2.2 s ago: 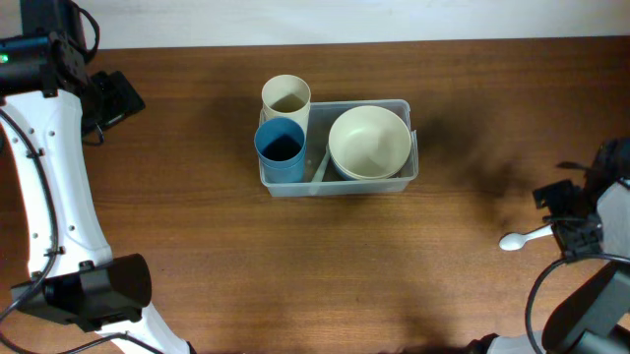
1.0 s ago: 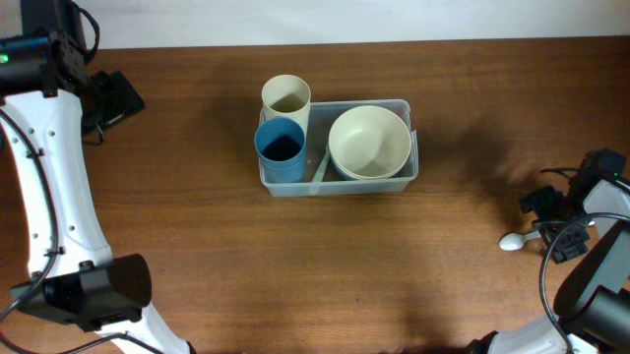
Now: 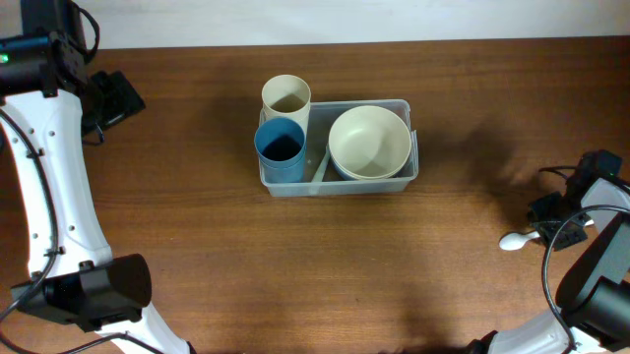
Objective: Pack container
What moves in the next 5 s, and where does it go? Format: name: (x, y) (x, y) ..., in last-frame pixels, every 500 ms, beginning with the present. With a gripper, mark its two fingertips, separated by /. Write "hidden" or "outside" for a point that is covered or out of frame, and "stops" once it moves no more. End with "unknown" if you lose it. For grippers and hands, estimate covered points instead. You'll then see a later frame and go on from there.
white plastic spoon: (545, 233) (545, 234) (558, 199) (470, 129) (359, 110) (339, 117) (336, 119) (328, 136) (321, 152) (316, 162) (316, 162)
robot's right gripper: (533, 229)/(540, 240) (534, 234)/(534, 234) (540, 191)/(540, 191) (408, 95)/(408, 95) (352, 109)/(352, 109) (334, 116)/(334, 116) (330, 119)/(331, 119) (317, 124)/(328, 129) (311, 120)/(340, 131) (422, 90)/(471, 111) (465, 109)/(517, 126)

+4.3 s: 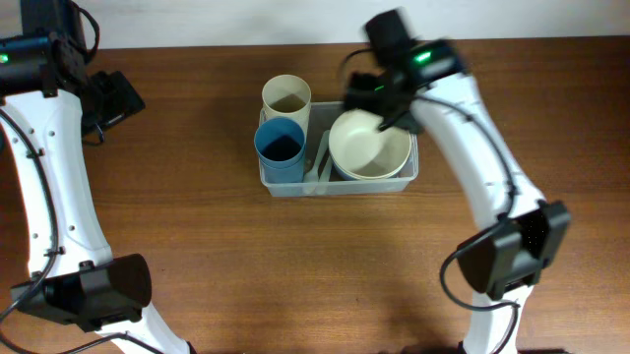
robot's right gripper: (362, 103)/(408, 120) (469, 104)/(521, 124) (462, 144)/(515, 159) (433, 179)/(489, 188) (407, 193)/(463, 193) (437, 175)/(500, 173) (451, 200)/(511, 192) (444, 213)/(498, 208) (447, 216)/(500, 212) stops

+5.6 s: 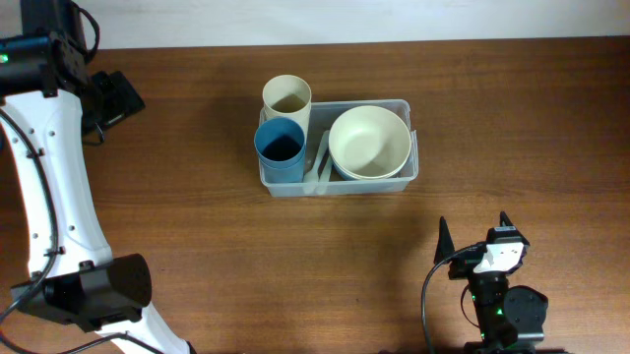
robot's left gripper: (76, 143)/(128, 112) (83, 104)/(134, 74) (156, 90)/(212, 83) (141, 169)/(199, 161) (137, 200)/(196, 197) (138, 213)/(197, 209) (148, 220)/(204, 217) (155, 225)/(209, 223) stops

